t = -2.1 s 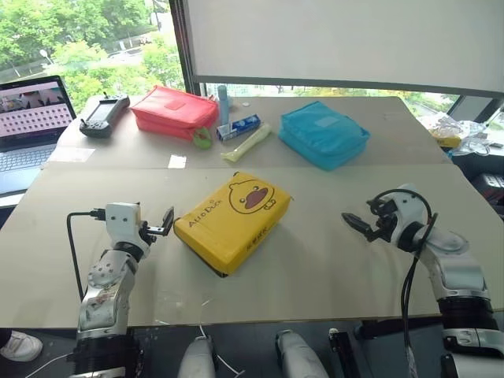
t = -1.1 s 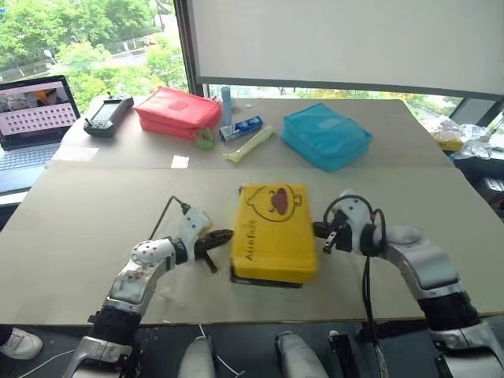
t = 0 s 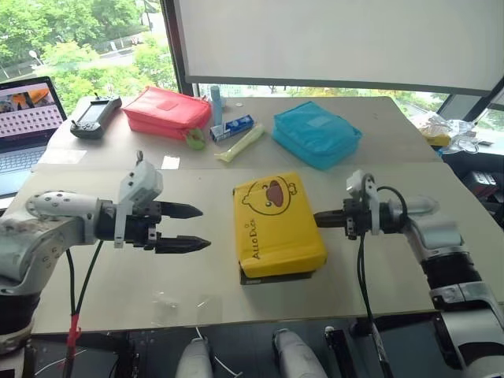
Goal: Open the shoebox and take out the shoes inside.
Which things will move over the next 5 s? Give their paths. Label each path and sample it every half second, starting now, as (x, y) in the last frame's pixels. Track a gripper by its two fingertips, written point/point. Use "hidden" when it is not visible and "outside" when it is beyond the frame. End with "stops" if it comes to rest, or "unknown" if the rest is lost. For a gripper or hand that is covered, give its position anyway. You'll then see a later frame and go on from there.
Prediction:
yellow shoebox: (279, 228) (258, 219) (226, 235) (226, 235) (226, 235) (226, 235) (226, 235) (226, 235) (224, 238) (219, 245) (211, 246)
pink shoe: hidden (276, 232) (276, 232) (276, 232) (276, 232) (276, 232) (276, 232) (276, 232) (274, 232) (269, 233) (259, 224)
pink shoe: hidden hidden (243, 235) (243, 235) (243, 235) (243, 235) (243, 235) (243, 235) (240, 236) (235, 241) (225, 240)
left gripper: (203, 213)/(211, 243) (151, 200)/(155, 239) (120, 165)/(117, 217) (145, 188)/(144, 233) (142, 193)/(144, 235) (144, 196)/(147, 238) stops
right gripper: (309, 221)/(309, 217) (258, 187)/(258, 183) (247, 187)/(248, 184) (269, 197)/(276, 180) (270, 207)/(272, 204) (268, 193)/(270, 189) (263, 191)/(265, 186) (260, 193)/(262, 189) (260, 203)/(263, 199) (258, 201)/(260, 197) (253, 190)/(255, 186)

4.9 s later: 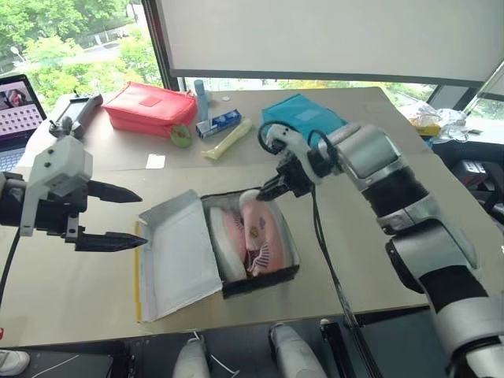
yellow shoebox: (215, 251) (193, 226) (199, 223) (199, 223) (199, 223) (199, 223) (200, 223) (202, 224) (203, 226) (194, 229) (182, 235)
pink shoe: (265, 234) (235, 183) (275, 120) (313, 169) (337, 202) stops
pink shoe: (230, 244) (205, 221) (219, 220) (219, 220) (219, 220) (219, 220) (219, 220) (219, 220) (219, 220) (211, 227) (201, 233)
left gripper: (143, 200)/(148, 241) (146, 198)/(150, 239) (150, 193)/(152, 233) (152, 192)/(153, 233) (152, 194)/(155, 233) (146, 190)/(155, 227) (146, 187)/(155, 225) (147, 185)/(157, 223) (149, 183)/(159, 221) stops
right gripper: (256, 199)/(258, 195) (241, 151)/(243, 148) (302, 88)/(303, 84) (316, 138)/(326, 129) (304, 175)/(318, 150) (262, 195)/(261, 162) (240, 205)/(231, 170) (236, 206)/(227, 170) (232, 206)/(222, 171) (227, 216)/(217, 180) (218, 222)/(213, 195)

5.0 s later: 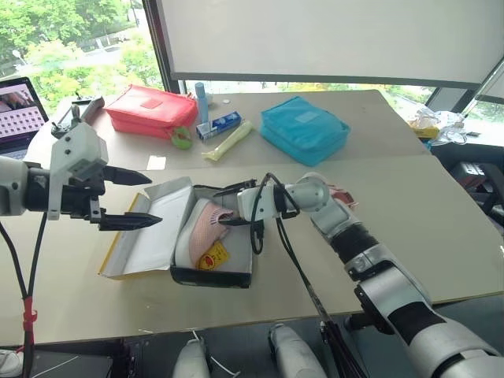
yellow shoebox: (182, 235) (182, 235) (182, 235) (182, 235) (182, 235) (169, 235) (176, 225) (187, 225) stops
pink shoe: (201, 233) (206, 232) (207, 232) (207, 232) (207, 232) (185, 234) (189, 219) (206, 169) (285, 168) (364, 167) (364, 190)
left gripper: (152, 182)/(162, 219) (153, 177)/(164, 215) (158, 178)/(169, 215) (157, 181)/(169, 218) (155, 186)/(168, 222) (154, 186)/(168, 222) (154, 183)/(168, 220) (157, 176)/(169, 213) (161, 181)/(173, 217) (165, 186)/(177, 221) (172, 192)/(184, 227)
right gripper: (218, 222)/(213, 195) (212, 207)/(213, 204) (218, 158)/(220, 154) (205, 208)/(206, 204) (215, 220)/(216, 214) (194, 218)/(194, 213) (192, 186)/(194, 182) (213, 143)/(214, 139) (290, 150)/(289, 146) (366, 157)/(364, 153) (350, 182)/(350, 170)

